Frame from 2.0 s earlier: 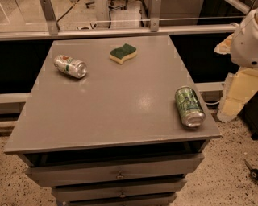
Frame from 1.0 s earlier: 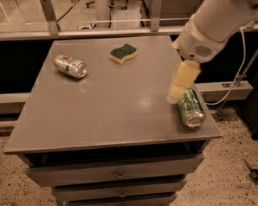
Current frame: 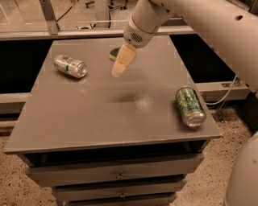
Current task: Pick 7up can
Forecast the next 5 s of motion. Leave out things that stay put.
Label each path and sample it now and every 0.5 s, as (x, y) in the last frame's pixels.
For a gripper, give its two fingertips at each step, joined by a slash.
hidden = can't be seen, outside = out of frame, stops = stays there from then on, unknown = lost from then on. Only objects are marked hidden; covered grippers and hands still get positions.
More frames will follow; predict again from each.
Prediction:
silver 7up can: (71, 66) (71, 66) (71, 66) (71, 66) (71, 66) (71, 66) (70, 64) (68, 57) (63, 55) (65, 55) (71, 48)
robot gripper: (116, 75)/(127, 36) (91, 74)/(104, 36) (72, 74)/(86, 39) (61, 76)/(75, 42) (59, 77)/(72, 46) (56, 78)/(69, 50) (58, 76)/(65, 58) (55, 65)/(62, 48) (47, 62)/(55, 44) (46, 58)/(54, 39) (51, 47)/(58, 31)

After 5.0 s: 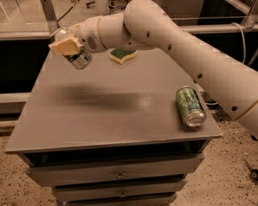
silver 7up can: (71, 48) (71, 53) (69, 61) (64, 65) (59, 69) (57, 74) (58, 80) (59, 81) (58, 82) stops
robot gripper: (51, 47)/(58, 31) (50, 51)/(58, 34) (49, 59)/(57, 41) (45, 62)/(54, 46) (40, 66)/(50, 50) (38, 70)/(49, 55) (39, 77)/(51, 62) (41, 81)/(56, 63) (39, 87)/(65, 64) (37, 94)/(74, 64) (52, 87)/(89, 55)

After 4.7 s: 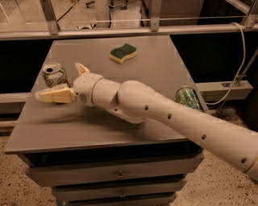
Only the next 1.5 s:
robot gripper: (37, 96)/(77, 65) (59, 83)/(95, 50) (82, 70)/(113, 36) (97, 62)/(125, 26)

